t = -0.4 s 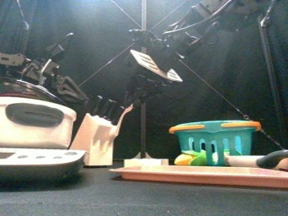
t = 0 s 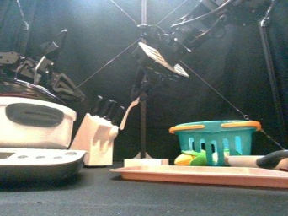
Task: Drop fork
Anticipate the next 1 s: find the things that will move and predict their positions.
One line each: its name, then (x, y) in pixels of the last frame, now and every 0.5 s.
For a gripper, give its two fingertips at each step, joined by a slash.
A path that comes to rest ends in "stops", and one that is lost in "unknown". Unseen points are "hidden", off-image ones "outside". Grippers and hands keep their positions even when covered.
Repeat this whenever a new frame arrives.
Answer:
beige plastic fork: (128, 111) (135, 135) hidden
right gripper: (133, 99)/(141, 100) (136, 125)/(145, 126) (127, 131)/(139, 133)

